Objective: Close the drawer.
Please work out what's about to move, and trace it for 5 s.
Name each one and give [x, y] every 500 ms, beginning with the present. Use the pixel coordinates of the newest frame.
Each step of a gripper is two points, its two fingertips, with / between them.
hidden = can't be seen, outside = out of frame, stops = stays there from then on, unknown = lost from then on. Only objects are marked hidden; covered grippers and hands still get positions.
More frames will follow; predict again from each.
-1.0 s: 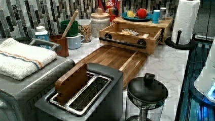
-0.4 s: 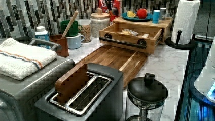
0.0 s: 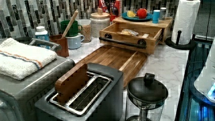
wooden drawer with black handle: [132, 37] [132, 37] [132, 37] [132, 37] [132, 37] [132, 37] [132, 37] [132, 37] [133, 36] [135, 34] [138, 31]
black robot gripper: [104, 8]/[113, 6] [103, 15]/[112, 13] [102, 21]/[111, 19] [104, 31]/[110, 29] [108, 39]/[109, 38] [111, 44]/[112, 44] [114, 50]/[115, 49] [116, 47]/[117, 46] [116, 46]/[118, 46] [118, 44]/[120, 44] [122, 41]/[123, 40]

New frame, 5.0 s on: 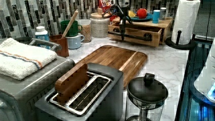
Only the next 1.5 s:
wooden drawer with black handle: [138, 31] [141, 29] stops
black robot gripper: [122, 41]/[123, 40] [126, 37]/[127, 37] [127, 36]/[128, 35] [127, 35]/[128, 35]

